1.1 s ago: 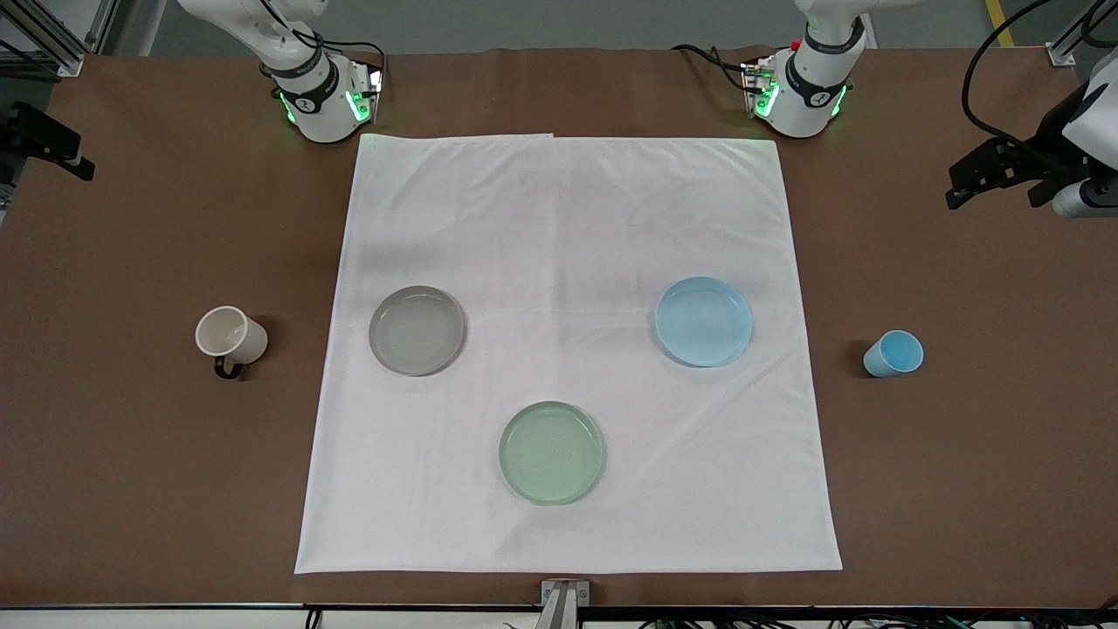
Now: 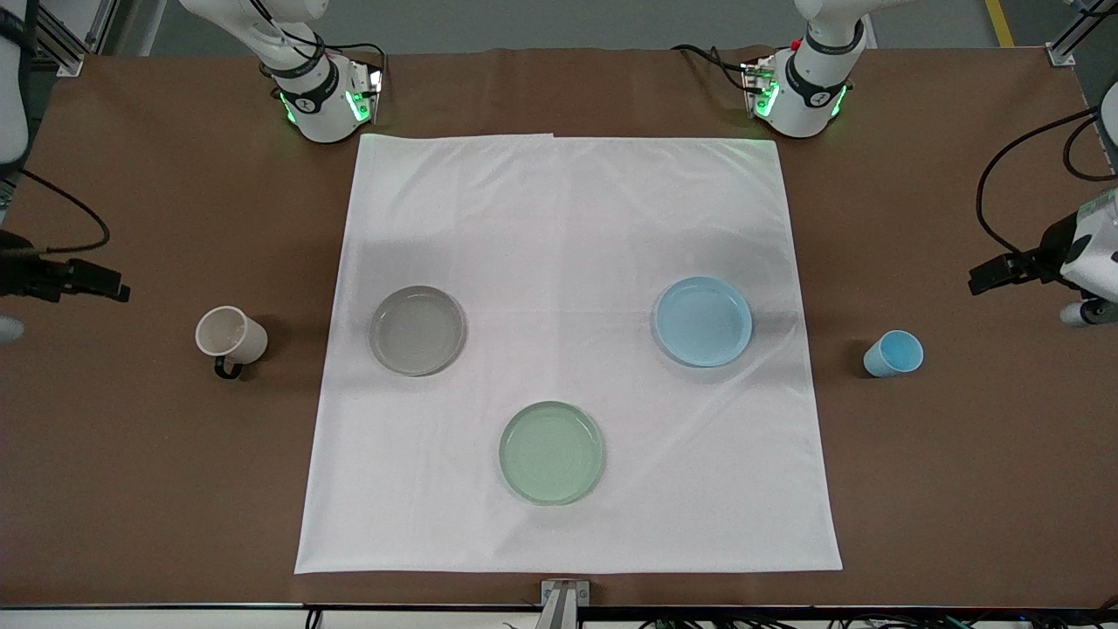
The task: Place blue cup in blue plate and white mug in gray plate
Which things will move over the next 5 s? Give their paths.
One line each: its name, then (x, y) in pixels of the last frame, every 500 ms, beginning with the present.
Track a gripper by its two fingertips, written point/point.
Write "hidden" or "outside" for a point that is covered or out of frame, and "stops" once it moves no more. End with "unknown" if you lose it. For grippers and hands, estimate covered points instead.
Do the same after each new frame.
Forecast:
white mug with black handle: (231, 339) (231, 339) (231, 339) (231, 339) (235, 339) (263, 340) (310, 336) (384, 324) (400, 317) (403, 319) (400, 327)
blue cup: (893, 353) (893, 353) (893, 353) (878, 350) (827, 340) (761, 327) (716, 317) stops
robot's left gripper: (974, 290)/(1037, 279) (930, 340)/(978, 332) (908, 354)/(938, 349) (907, 357)/(908, 357) (840, 339)/(842, 338) (750, 314)/(752, 313) (726, 313)/(732, 311) (746, 339)/(780, 321) (905, 349)/(963, 330) (984, 272)/(1060, 261) (976, 215)/(1049, 204)
robot's right gripper: (63, 297)/(126, 297) (126, 360)/(176, 365) (177, 371)/(219, 376) (201, 370)/(233, 374) (217, 368)/(233, 369) (225, 370)/(234, 371) (307, 368)/(316, 370) (371, 355)/(381, 357) (388, 347)/(398, 349) (392, 348)/(402, 350) (381, 352)/(403, 357)

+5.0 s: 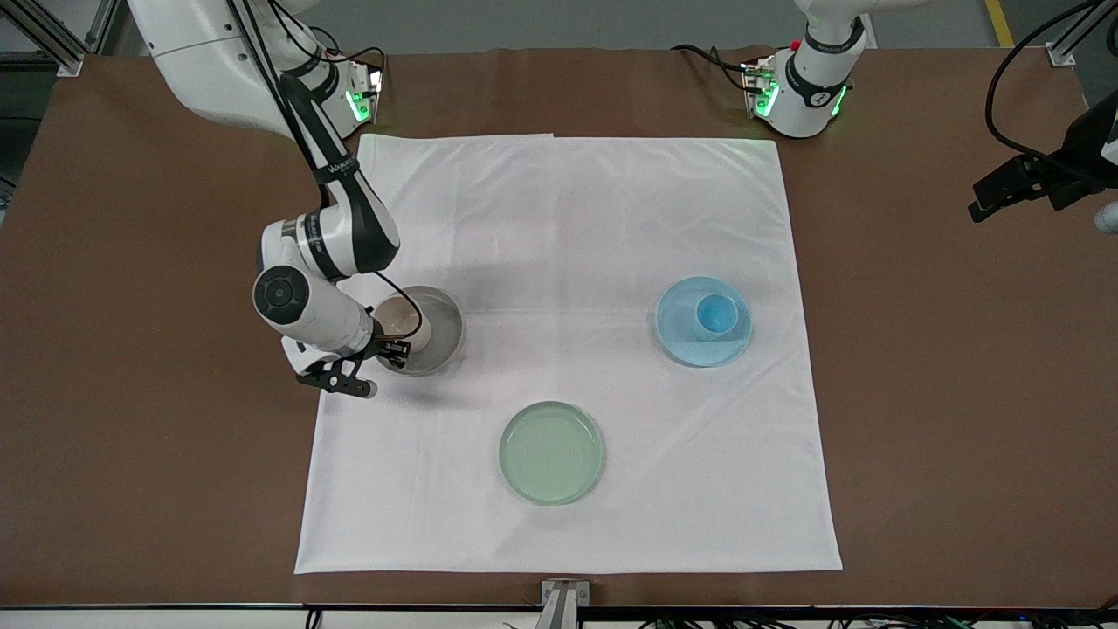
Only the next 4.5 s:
robot's left gripper: (976, 216)/(1050, 204) (977, 218)/(1050, 207) (973, 224)/(1046, 214) (967, 230)/(1039, 221) (966, 230)/(1039, 221) (944, 220)/(1016, 213) stops
robot's right gripper: (383, 352)/(403, 356) (311, 359)/(360, 366) (168, 328)/(224, 330) (96, 302)/(159, 305) (88, 289)/(150, 293) (72, 276)/(138, 279) (76, 238)/(143, 239) (45, 205)/(116, 207) (33, 191)/(106, 193) (35, 194)/(108, 195)

